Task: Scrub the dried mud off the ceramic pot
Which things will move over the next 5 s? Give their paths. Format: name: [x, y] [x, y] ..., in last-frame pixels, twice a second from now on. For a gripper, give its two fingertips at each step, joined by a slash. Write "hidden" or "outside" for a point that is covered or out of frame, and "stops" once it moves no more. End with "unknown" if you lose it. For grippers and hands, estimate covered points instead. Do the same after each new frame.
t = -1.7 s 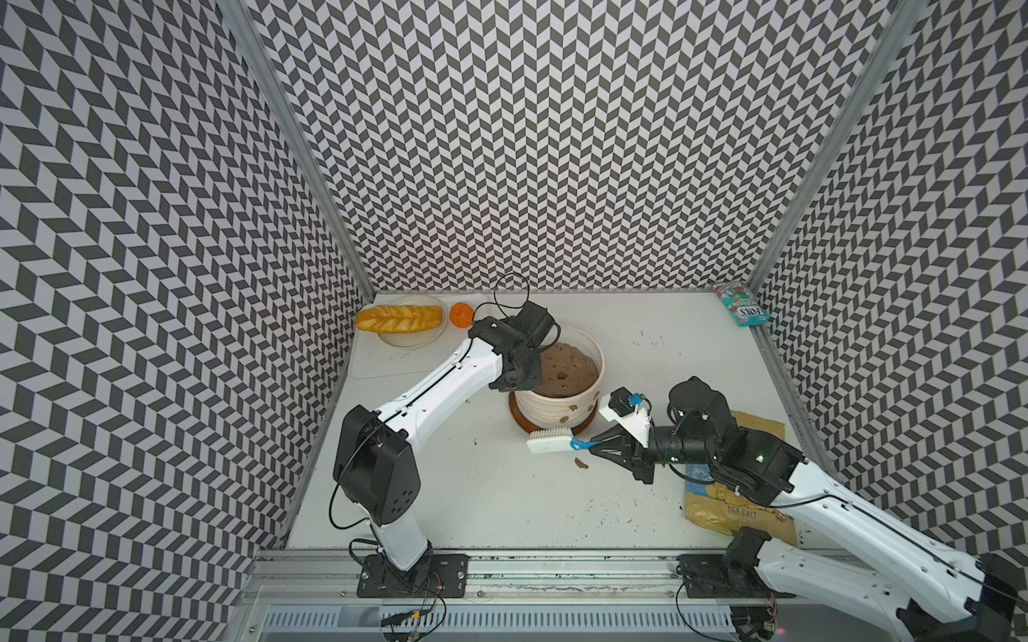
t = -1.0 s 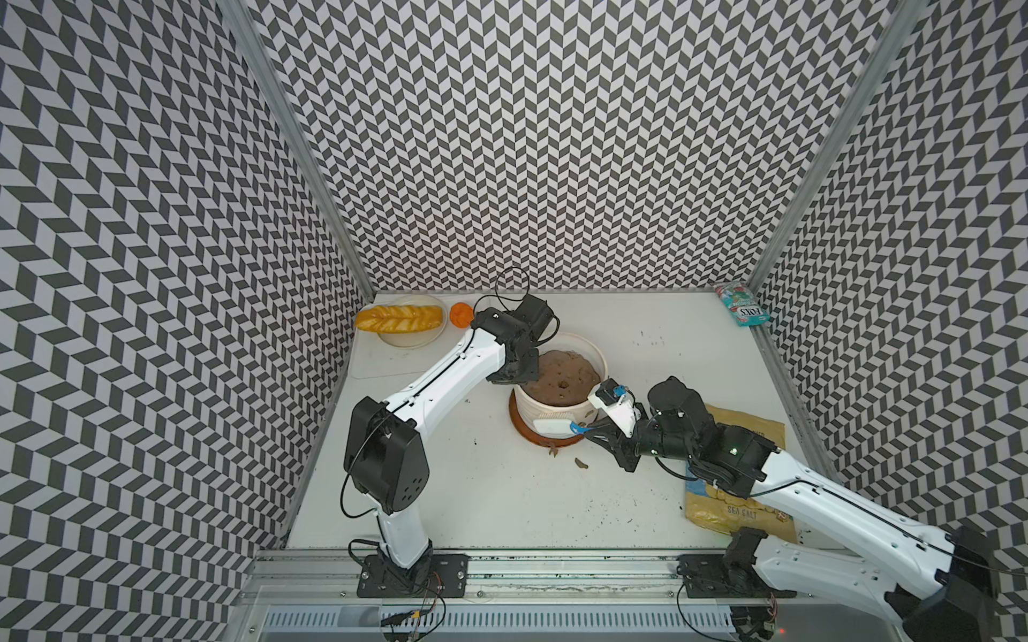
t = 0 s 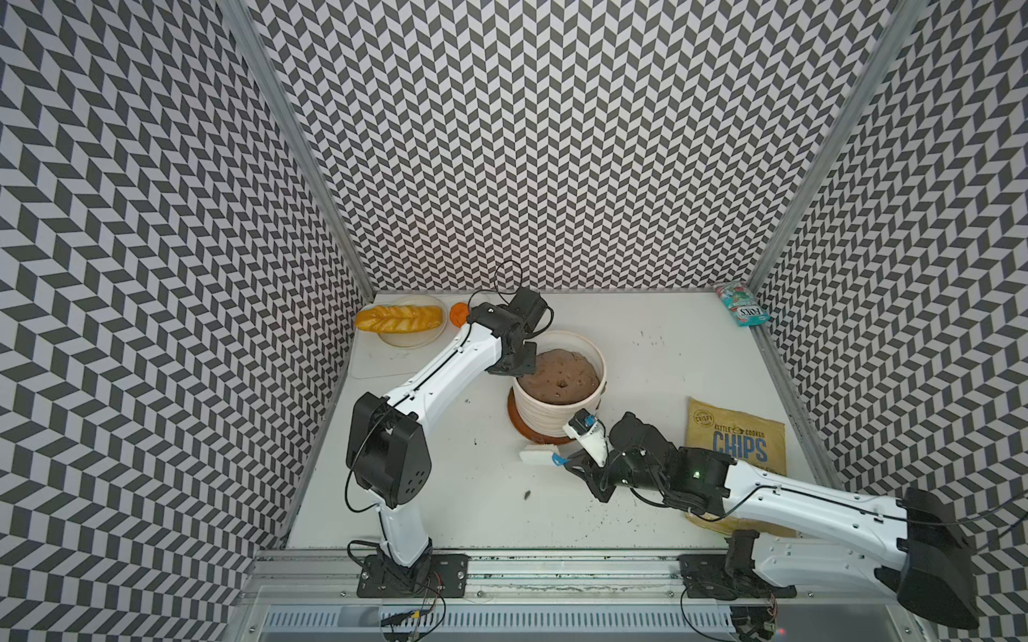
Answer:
white and blue scrub brush: [554, 457] [566, 445] [575, 434] [572, 430] [576, 428] [585, 432] [581, 436] [568, 434] stops
left gripper: [517, 374]/[528, 371] [516, 369]/[528, 366] [516, 364]/[527, 363] [516, 361]/[527, 362] [516, 359]/[527, 360] [516, 356]/[528, 357] [518, 352]/[529, 352] [522, 350]/[531, 350] [526, 346]/[536, 344] [523, 349]/[534, 346] [511, 366]/[523, 363]
right gripper: [567, 456]/[564, 464] [575, 442]/[573, 450] [581, 431]/[580, 439] [580, 426]/[579, 434] [584, 424]/[583, 432] [593, 429]/[592, 437] [591, 432]/[591, 440] [580, 429]/[580, 438] stops

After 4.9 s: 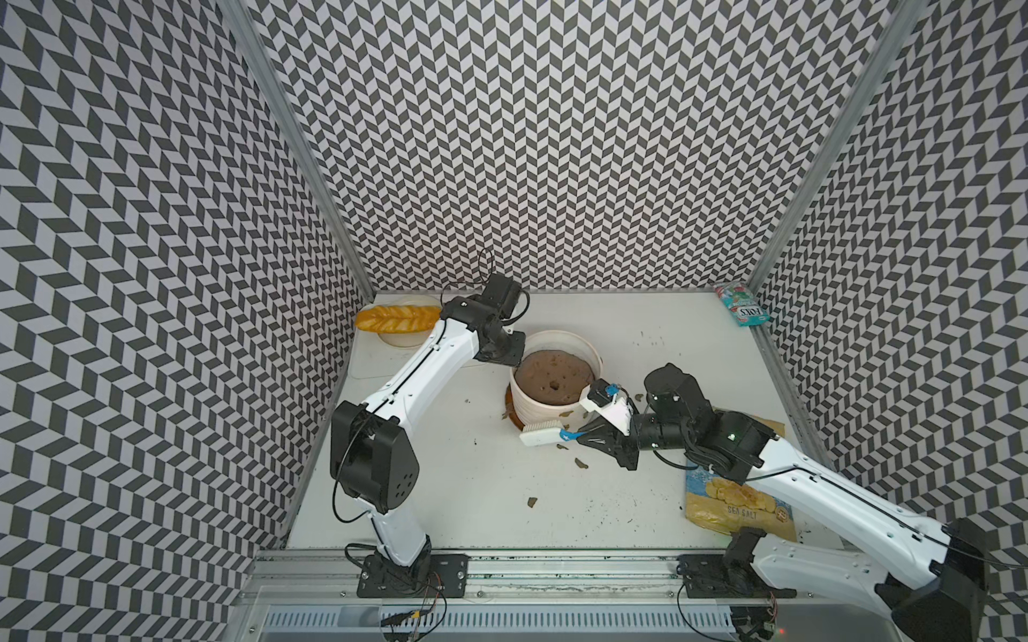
left gripper: [511, 364]/[522, 361] [513, 374]/[525, 370] [516, 384]/[527, 378] [517, 388]/[528, 382] [516, 384]/[527, 378] [516, 380]/[527, 375] [516, 377]/[527, 373] [516, 374]/[527, 371] [516, 372]/[527, 369] stops

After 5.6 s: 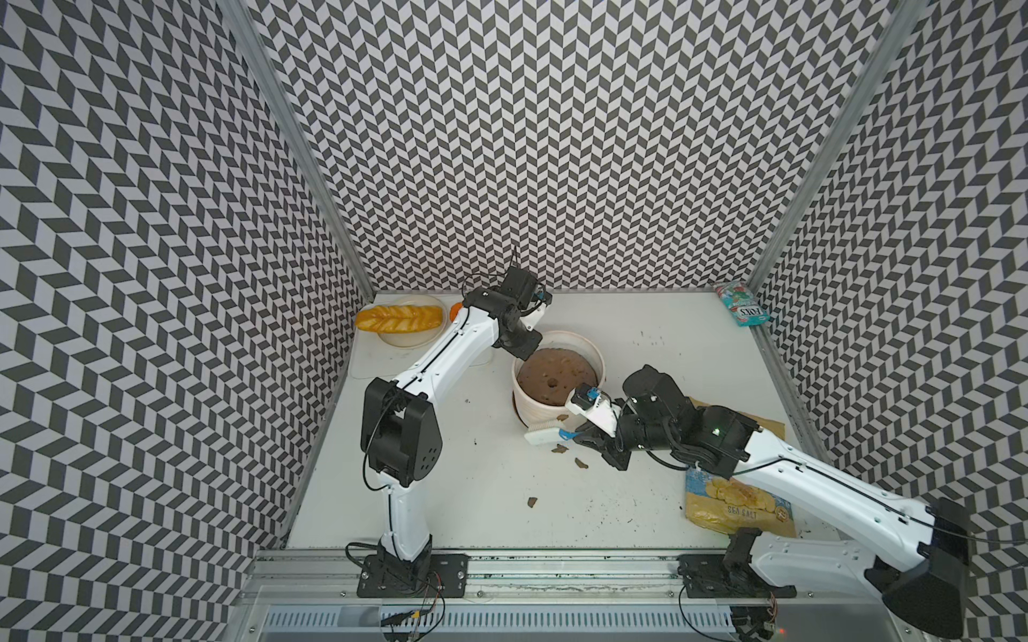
white and blue scrub brush: [562, 433] [572, 428] [578, 436] [573, 444] [568, 431] [569, 430] [569, 433] [574, 430] [578, 427] [580, 424] [585, 422]
left gripper: [520, 356]/[532, 356] [524, 354]/[535, 354] [528, 352]/[537, 352] [529, 351]/[539, 351] [531, 348]/[541, 347] [528, 357]/[540, 354] [522, 383]/[535, 378] [524, 388]/[537, 383] [525, 386]/[538, 381] [525, 374]/[538, 369] [526, 364]/[539, 361]
right gripper: [575, 430]/[575, 438] [585, 424]/[585, 432] [591, 431]/[590, 439] [586, 440]/[585, 448] [580, 427]/[580, 435] [583, 427]/[583, 435] [584, 431]/[584, 439] [587, 430]/[586, 438] [590, 427]/[589, 435] [593, 423]/[590, 431] [598, 419]/[594, 427]

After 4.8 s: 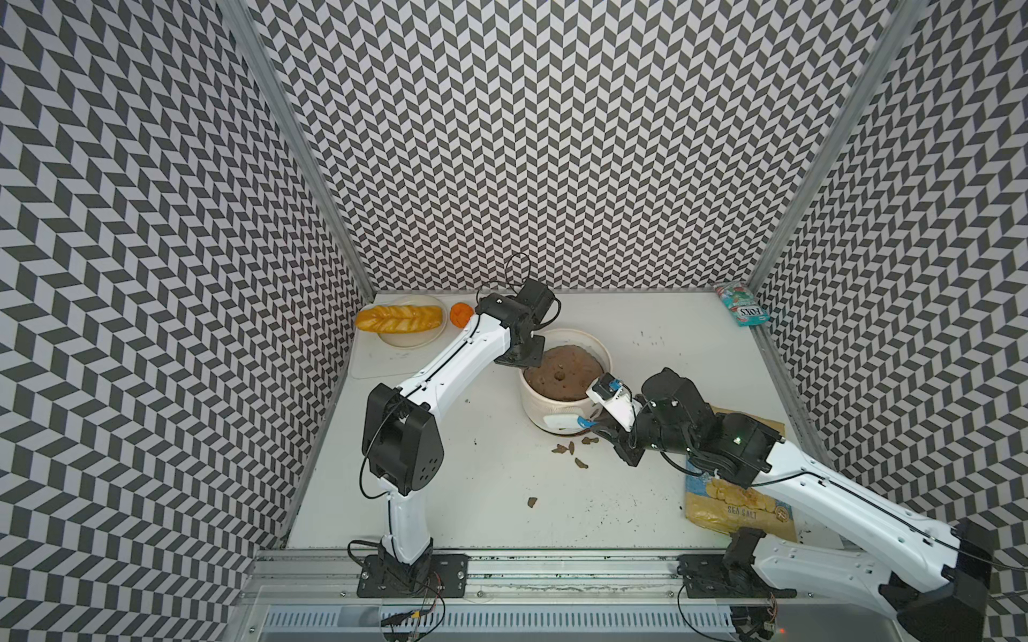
white and blue scrub brush: [581, 422] [584, 425] [575, 430] [575, 432] [587, 429] [588, 427] [589, 424] [588, 421] [586, 418] [593, 416] [613, 413]
right gripper: [594, 421]/[591, 429] [596, 421]/[593, 429] [585, 427]/[583, 435] [584, 429]/[581, 437] [597, 426]/[594, 434] [601, 425]/[598, 433] [599, 422]/[596, 430] [599, 418]/[596, 426] [598, 415]/[596, 423] [606, 414]/[604, 422] [626, 413]/[623, 421]

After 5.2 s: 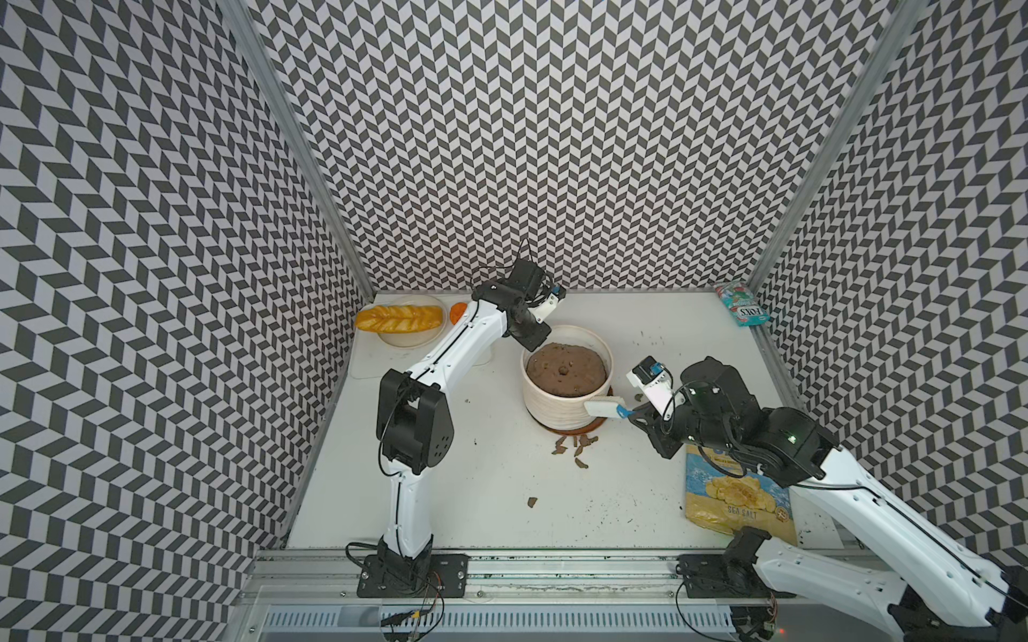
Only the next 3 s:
white and blue scrub brush: [620, 411] [634, 414] [655, 414] [653, 400] [641, 396] [634, 403] [627, 412]
left gripper: [532, 348]/[541, 348] [532, 348]/[541, 348] [534, 343]/[544, 342] [529, 337]/[539, 325] [502, 369]/[504, 347] [490, 385]/[488, 358] [483, 391]/[481, 362]
right gripper: [633, 411]/[630, 419] [646, 416]/[642, 424] [664, 419]/[661, 425] [659, 404]/[654, 410] [646, 400]/[640, 405] stops

